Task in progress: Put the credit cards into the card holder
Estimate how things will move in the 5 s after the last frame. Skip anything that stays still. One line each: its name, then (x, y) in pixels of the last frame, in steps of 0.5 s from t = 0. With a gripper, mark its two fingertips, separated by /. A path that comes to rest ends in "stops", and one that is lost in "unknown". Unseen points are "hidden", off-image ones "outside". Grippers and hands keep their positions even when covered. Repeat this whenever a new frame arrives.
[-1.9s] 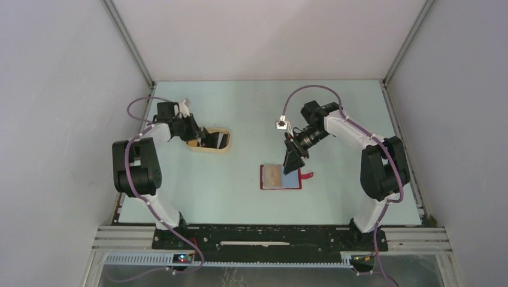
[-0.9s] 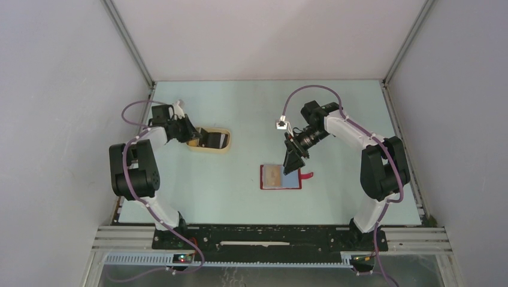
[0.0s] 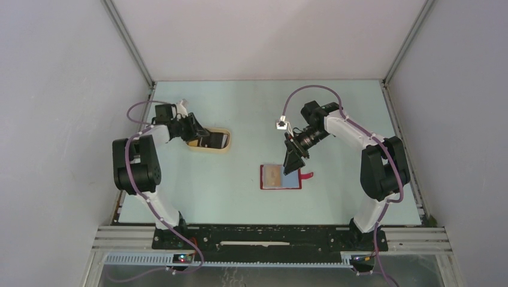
white card with black stripe: (201, 138) (201, 138) (201, 138) (199, 137) (196, 137) (193, 132) (227, 125) (269, 140) (280, 146) (284, 152) (287, 158)
robot's left gripper: (205, 136)/(209, 134) (210, 140)/(211, 140) (206, 137)/(206, 137) (203, 136)/(203, 136) (198, 136)/(198, 136) (190, 130)/(190, 130) (226, 123)/(226, 123) (268, 138)/(268, 138) (279, 144)/(279, 144) (281, 146)/(281, 146) (264, 144)/(271, 146)
robot's right gripper: (284, 173)/(284, 166) (284, 173)/(284, 167) (285, 173)/(285, 166) (285, 173)/(285, 166) (285, 173)/(285, 166) (285, 173)/(285, 166) (284, 170)/(284, 163) (295, 151)/(296, 146) (287, 150)/(288, 149) (286, 144)/(286, 144) (291, 148)/(291, 148)

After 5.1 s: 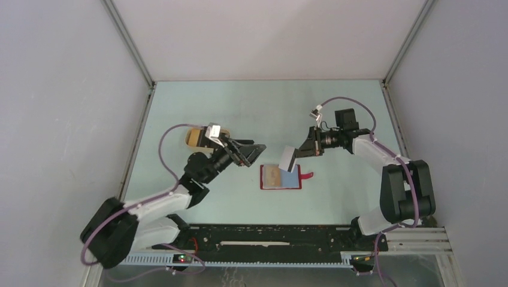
white card with black stripe: (288, 159) (288, 170) (287, 173) (285, 175) (283, 177) (280, 179) (276, 179) (274, 179) (274, 179) stops
robot's left gripper: (254, 141)/(264, 145) (264, 169)/(268, 170) (268, 175)/(269, 175) (268, 176)/(268, 176) (268, 176)/(268, 176) (268, 176)/(268, 176) (268, 175)/(269, 175) (259, 173)/(261, 173) (254, 178)/(254, 178) (256, 177)/(256, 177) (261, 177)/(261, 177)
robot's right gripper: (293, 155)/(293, 155) (293, 167)/(293, 167) (291, 169)/(291, 169) (290, 172)/(290, 172) (287, 175)/(287, 175) (286, 177)/(286, 177) (278, 175)/(278, 175) (277, 173)/(283, 173) (283, 173)/(283, 173) (282, 179)/(282, 179) (278, 179)/(278, 179)

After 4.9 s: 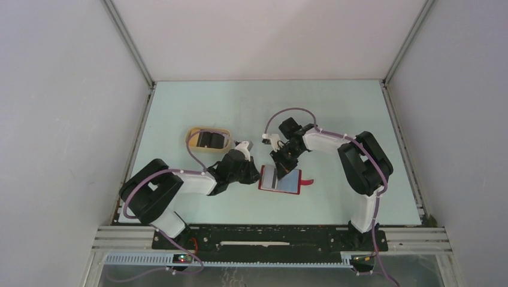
red card holder: (280, 179) (280, 179) (280, 179) (282, 179) (287, 180) (292, 179) (297, 179) (299, 179) (299, 180) (298, 179) (291, 177)
robot's left gripper: (261, 177)/(261, 177) (253, 176)/(257, 177) (252, 182)/(263, 182) (261, 179)/(273, 178) (268, 184)/(274, 182) (281, 180)/(284, 178) (288, 178)/(292, 177) (292, 176)/(297, 176) (292, 177)/(297, 177) (287, 172)/(293, 174) (255, 159)/(271, 166)
robot's right gripper: (278, 179)/(278, 179) (281, 174)/(282, 173) (287, 173)/(288, 171) (295, 176)/(295, 176) (298, 177)/(299, 176) (298, 177)/(298, 176) (301, 165)/(302, 164) (315, 166)/(319, 164) (316, 172)/(319, 170) (317, 174)/(317, 174) (303, 159)/(303, 159)

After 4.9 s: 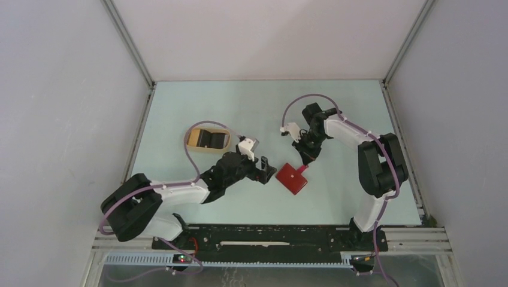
robot's left gripper: (259, 159)/(275, 168) (261, 170)/(269, 173) (271, 169)/(279, 170) (278, 167)/(278, 167) stops
robot's right gripper: (305, 164)/(305, 164) (289, 156)/(289, 156) (288, 156)/(288, 156) (287, 157)/(287, 157) (288, 161)/(288, 161) (287, 165)/(287, 165) (288, 165)/(288, 165) (288, 165)/(288, 165) stops

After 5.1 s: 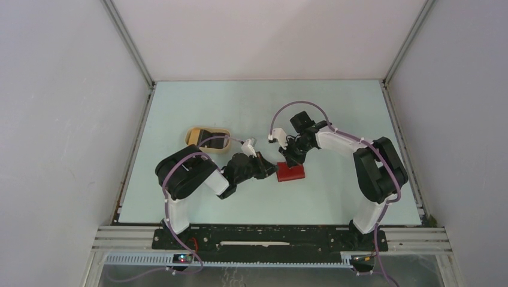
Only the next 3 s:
red card holder: (291, 170) (291, 170) (290, 171) (291, 172) (298, 177) stops
robot's left gripper: (278, 167)/(278, 167) (279, 167)/(279, 167) (278, 168)/(278, 168) (278, 169)/(278, 169) (272, 165)/(275, 165) (223, 130)/(242, 136) (192, 133)/(213, 136)
robot's right gripper: (289, 169)/(289, 169) (289, 169)/(289, 169) (288, 170)/(288, 170) (287, 170)/(287, 170) (298, 176)/(301, 169) (340, 122)/(360, 110) (342, 115)/(361, 107)

